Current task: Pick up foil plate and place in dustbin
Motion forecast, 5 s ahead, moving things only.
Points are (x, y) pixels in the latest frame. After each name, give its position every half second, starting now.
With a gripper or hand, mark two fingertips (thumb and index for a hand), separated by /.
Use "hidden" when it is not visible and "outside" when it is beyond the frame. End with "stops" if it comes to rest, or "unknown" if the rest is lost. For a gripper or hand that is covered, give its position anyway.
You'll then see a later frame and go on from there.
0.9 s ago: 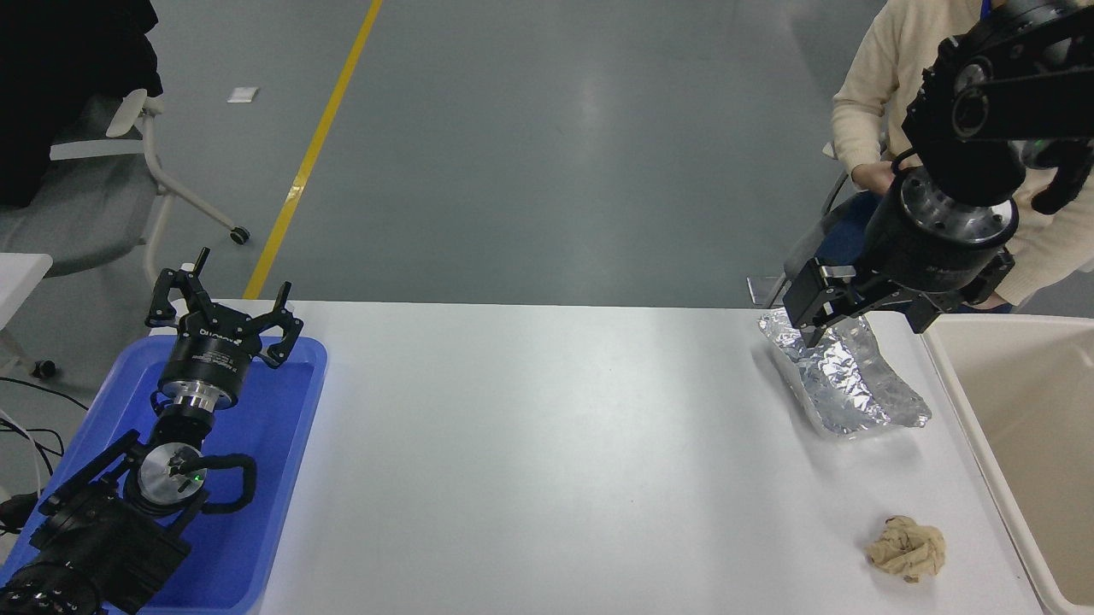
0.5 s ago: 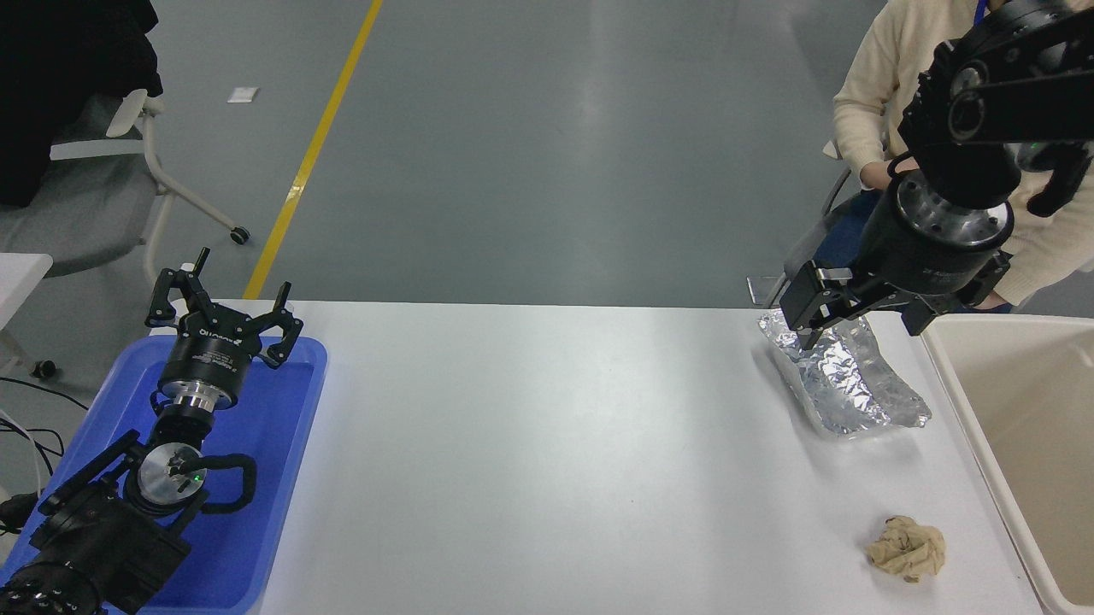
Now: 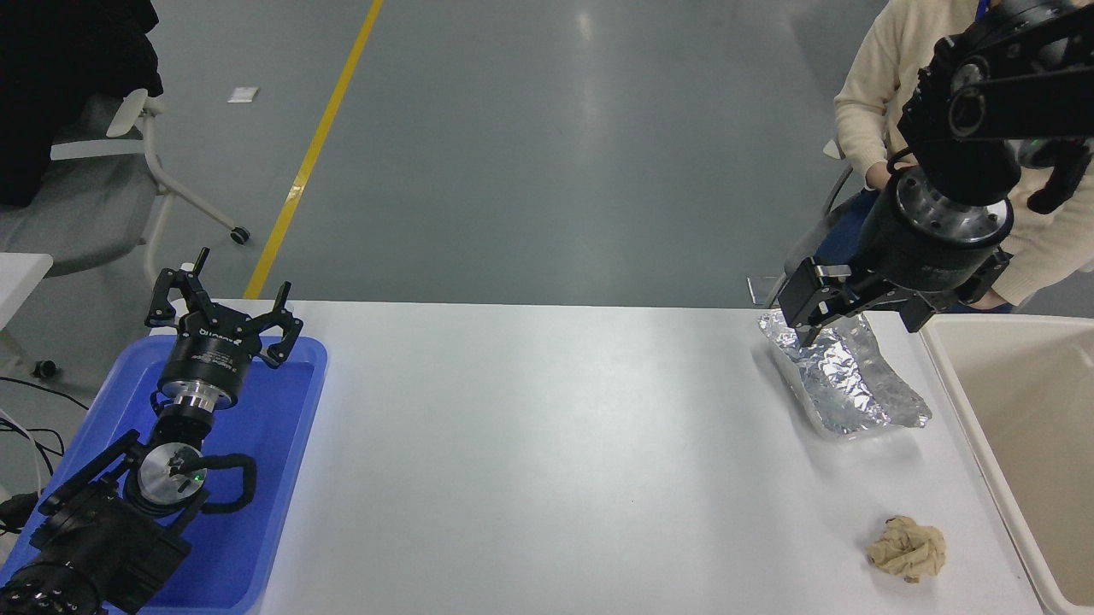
silver foil plate: (839, 371) (839, 371) (839, 371) (839, 371) (839, 371) (839, 371) (839, 371) (839, 371) (839, 371) (797, 372) (793, 374)
ID badge on blue lanyard: hidden (882, 132) hidden hidden hidden (923, 179) (939, 186) (949, 190) (949, 190) (949, 190) (928, 167)
left hand: (911, 171)/(913, 188) (874, 142)/(896, 179) (893, 167)/(898, 196) (906, 181)/(903, 203) (919, 178)/(920, 191) (935, 179)/(930, 191) (936, 179)/(938, 190) (937, 179)/(944, 190) (937, 179)/(945, 188) (937, 179)/(945, 188) (931, 172)/(931, 186)
robot's right gripper: (814, 337)/(912, 324) (820, 331)/(919, 319) (829, 332)/(928, 323) (820, 340)/(912, 335) (812, 369)/(890, 368) (835, 376)/(894, 425) (861, 400)/(907, 458) (855, 394)/(898, 451) (860, 427)/(861, 427) stops

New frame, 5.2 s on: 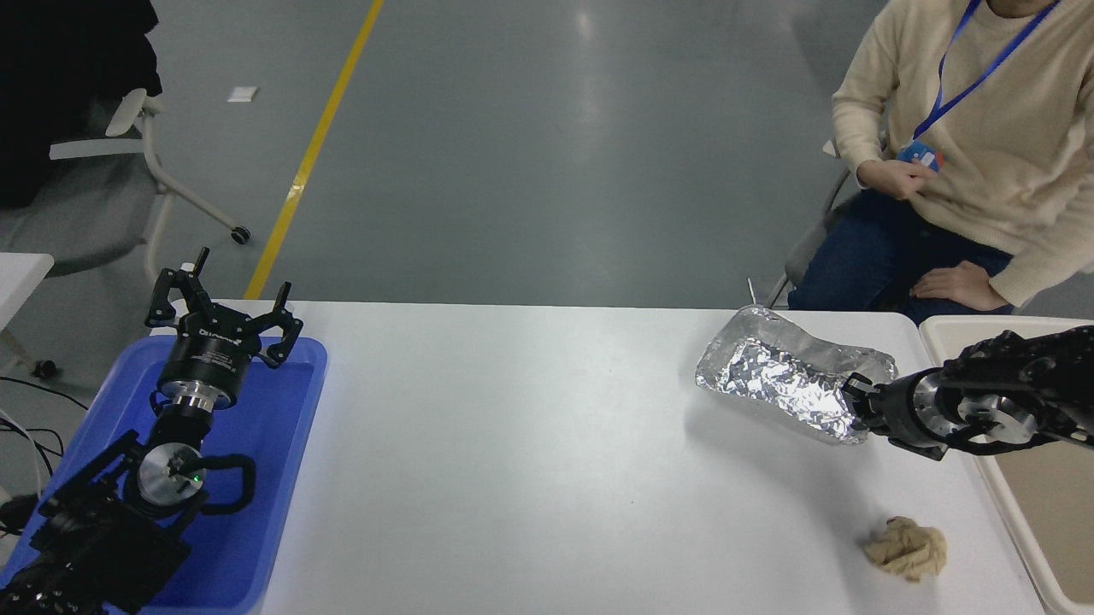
silver foil plate: (791, 374) (759, 372) (791, 336) (822, 251) (914, 234) (1053, 234) (1087, 306) (1089, 376) (1085, 407) hidden hidden
ID badge on blue lanyard: (920, 157) (928, 181) (923, 176) hidden hidden (927, 174) (920, 176) (925, 173) (931, 176) (977, 192) (948, 190)
left hand: (928, 169)/(925, 184) (901, 164)/(905, 218) (924, 191)/(934, 214) outside outside (921, 191)/(925, 212) (918, 198)/(918, 223) (940, 176)/(938, 193) (938, 183)/(938, 201) (941, 181)/(952, 209) (926, 195)/(932, 208)
robot's right gripper: (862, 423)/(862, 423) (850, 404)/(850, 404) (892, 349)/(892, 349) (940, 261)/(940, 261) (1030, 263)/(1030, 263) outside outside outside outside outside outside

